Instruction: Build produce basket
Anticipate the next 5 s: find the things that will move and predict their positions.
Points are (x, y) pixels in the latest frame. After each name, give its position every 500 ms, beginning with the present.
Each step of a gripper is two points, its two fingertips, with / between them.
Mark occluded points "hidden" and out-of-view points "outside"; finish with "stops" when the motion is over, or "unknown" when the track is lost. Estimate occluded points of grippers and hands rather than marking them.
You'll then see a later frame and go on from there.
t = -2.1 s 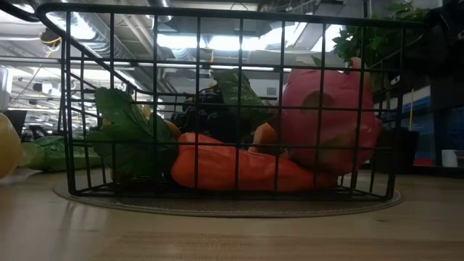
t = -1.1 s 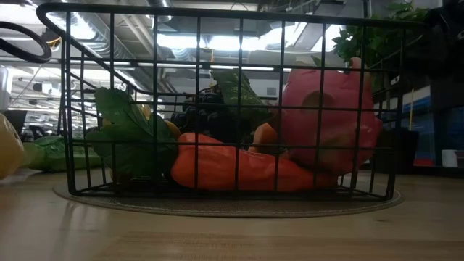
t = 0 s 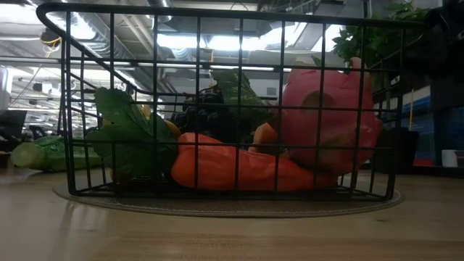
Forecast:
yellow pear: hidden hidden (52, 50) (104, 40) (156, 30) (179, 26) (183, 26) (178, 47) (162, 100) stops
robot's left gripper: outside (20, 19)/(20, 19) (77, 4)/(77, 4) outside outside outside outside outside outside outside (131, 3)/(132, 1)

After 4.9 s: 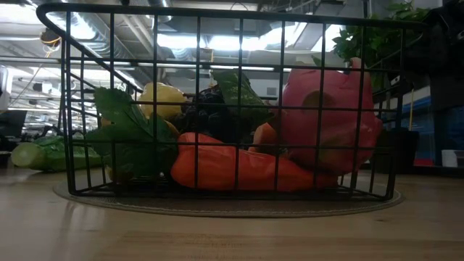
green romaine lettuce: (67, 154) (67, 154) (67, 154) (67, 154) (67, 154) (70, 151) (70, 150) (67, 141) (145, 51) (166, 14) (178, 9)
robot's left gripper: (133, 6)/(133, 3) (113, 35)/(118, 36) (62, 89)/(75, 97) (95, 117)/(109, 118) (90, 124)/(106, 126) (90, 160)/(110, 158) (83, 165)/(95, 166) (111, 147)/(112, 147) (174, 54)/(174, 53) outside (248, 12)/(248, 11)

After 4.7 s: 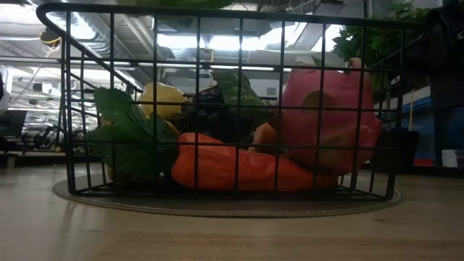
green romaine lettuce: (174, 0) (181, 15) (188, 30) (194, 46) (195, 65) (196, 70) (195, 70) (190, 74) (190, 75) (197, 70) (207, 63)
robot's left gripper: outside (248, 20)/(249, 20) (241, 44)/(241, 43) (239, 46)/(239, 45) (248, 73)/(248, 72) (244, 82)/(247, 75) (244, 82)/(252, 62) (225, 77)/(233, 62) (236, 69)/(243, 53) (247, 51)/(256, 32) (240, 38)/(248, 21)

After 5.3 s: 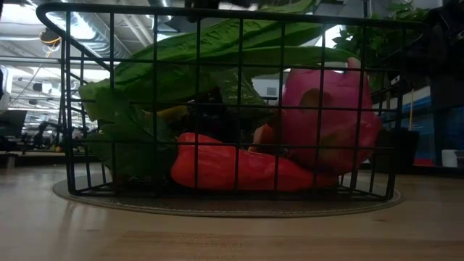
yellow pear: (163, 104) (163, 104) (163, 105) (161, 108) (161, 109) (160, 110) (157, 111) (154, 112) (152, 112) (149, 114) (148, 117)
green romaine lettuce: (209, 64) (205, 67) (198, 73) (195, 77) (194, 78) (191, 81) (188, 80) (186, 79) (185, 78) (183, 82) (180, 84)
black wire basket: (232, 104) (232, 104) (232, 104) (232, 104) (232, 104) (232, 104) (230, 103) (226, 102) (224, 101) (223, 102) (221, 104)
pink dragon fruit: (329, 119) (329, 118) (330, 116) (330, 116) (330, 116) (330, 116) (330, 115) (330, 114) (331, 114) (326, 115) (320, 115)
robot's left gripper: (249, 7)/outside (238, 31)/(242, 1) (243, 61)/(252, 41) (231, 54)/(240, 32) (214, 63)/(220, 55) (209, 93)/(216, 88) (209, 83)/(218, 77) outside outside (52, 30)/outside (63, 4)/outside

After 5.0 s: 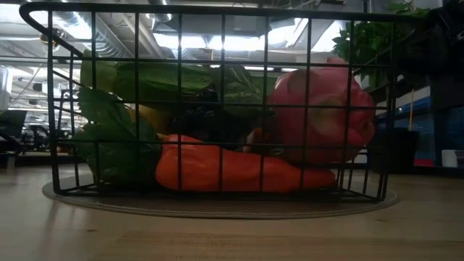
robot's left gripper: (63, 4)/outside outside outside outside (140, 8)/outside (129, 34)/(116, 24) (109, 48)/(91, 38) (97, 51)/(75, 41) (102, 51)/(82, 41) (112, 70)/(96, 63) (111, 66)/(97, 57)

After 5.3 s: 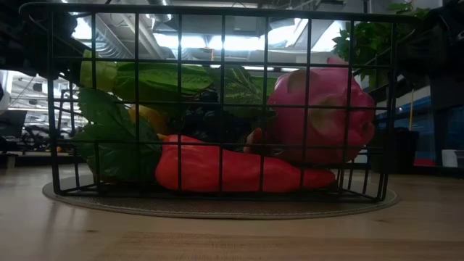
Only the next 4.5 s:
green romaine lettuce: (180, 84) (180, 84) (180, 84) (180, 84) (180, 84) (180, 84) (180, 84) (180, 84) (184, 86) (188, 88)
black wire basket: (221, 104) (221, 104) (221, 104) (221, 104) (221, 104) (221, 104) (221, 104) (221, 104) (225, 105) (231, 107)
robot's left gripper: (111, 66)/(97, 57) (109, 65)/(100, 59) (109, 65)/(109, 64) (105, 63)/(105, 63) (106, 63)/(105, 63) (113, 68)/(110, 66) (105, 26)/(100, 22) outside (27, 6)/outside (53, 31)/(44, 25)

